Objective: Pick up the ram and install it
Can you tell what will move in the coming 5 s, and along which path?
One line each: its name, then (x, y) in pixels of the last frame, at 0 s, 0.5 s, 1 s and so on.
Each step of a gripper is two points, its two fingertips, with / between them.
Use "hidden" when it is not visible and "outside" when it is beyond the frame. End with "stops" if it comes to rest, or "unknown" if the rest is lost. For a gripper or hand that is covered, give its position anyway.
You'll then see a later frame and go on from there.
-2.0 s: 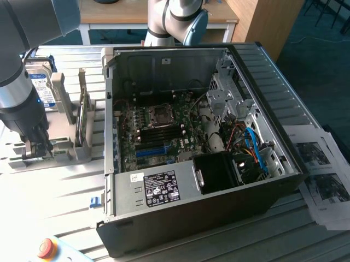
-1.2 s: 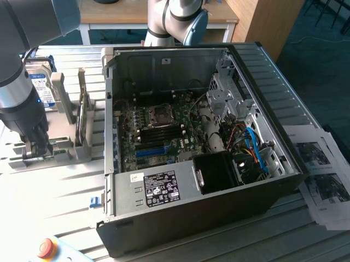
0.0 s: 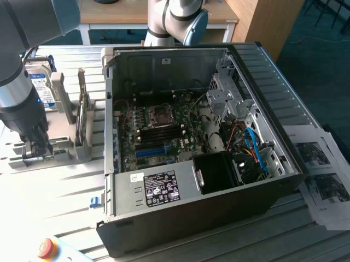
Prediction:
green RAM stick: (38, 157) (37, 156) (36, 155) (36, 154) (35, 152) (34, 151) (33, 150) (32, 148) stops
black robot gripper: (38, 156)/(38, 154) (37, 155)/(37, 153) (36, 154)/(36, 152) (36, 153)/(36, 151) (34, 151)/(35, 150) (33, 150)/(34, 148) (33, 148)/(33, 147) (31, 147)/(32, 145) stops

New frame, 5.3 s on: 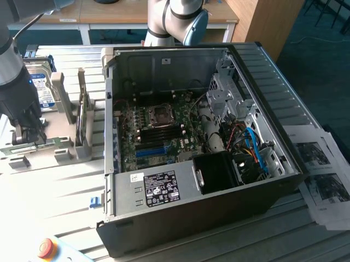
green RAM stick: (31, 146) (30, 145) (29, 144) (27, 142) (24, 137) (21, 132) (19, 130) (18, 127) (16, 125) (15, 122) (13, 120)
black robot gripper: (30, 145)/(31, 144) (29, 144)/(30, 143) (29, 143)/(29, 141) (27, 140)/(27, 139) (23, 135)/(24, 134) (20, 130)/(20, 129) (18, 128)/(19, 126) (17, 125)/(17, 124) (15, 123)/(16, 121) (14, 120)/(14, 119) (12, 118)/(13, 116)

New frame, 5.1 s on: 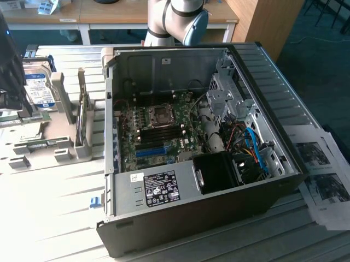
green RAM stick: (13, 120) (12, 117) (10, 115) (9, 112) (7, 109) (6, 105) (4, 102) (3, 99) (2, 96) (2, 93) (1, 91)
black robot gripper: (12, 117)/(13, 116) (10, 115)/(11, 113) (9, 112)/(9, 111) (7, 110)/(7, 108) (5, 106)/(6, 105) (4, 103)/(4, 101) (2, 99)/(3, 98) (1, 96)/(2, 95) (1, 93)/(1, 91) (0, 90)/(1, 89) (0, 88)/(1, 87)

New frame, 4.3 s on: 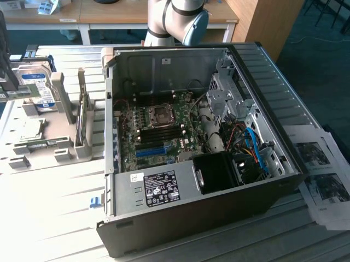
green RAM stick: (2, 94) (1, 92) (1, 90) (1, 89) (1, 88) (1, 88) (1, 87) (2, 87) (5, 87) (9, 86) (12, 86)
black robot gripper: (0, 91)/(1, 90) (0, 89)/(1, 88) (0, 87)/(1, 86) (0, 85)/(1, 84) (0, 84)/(1, 83) (0, 84)/(1, 83) (0, 84)/(1, 83) (1, 84)/(2, 82) (5, 84)/(5, 82) (8, 83)/(9, 81) (12, 83)/(12, 81)

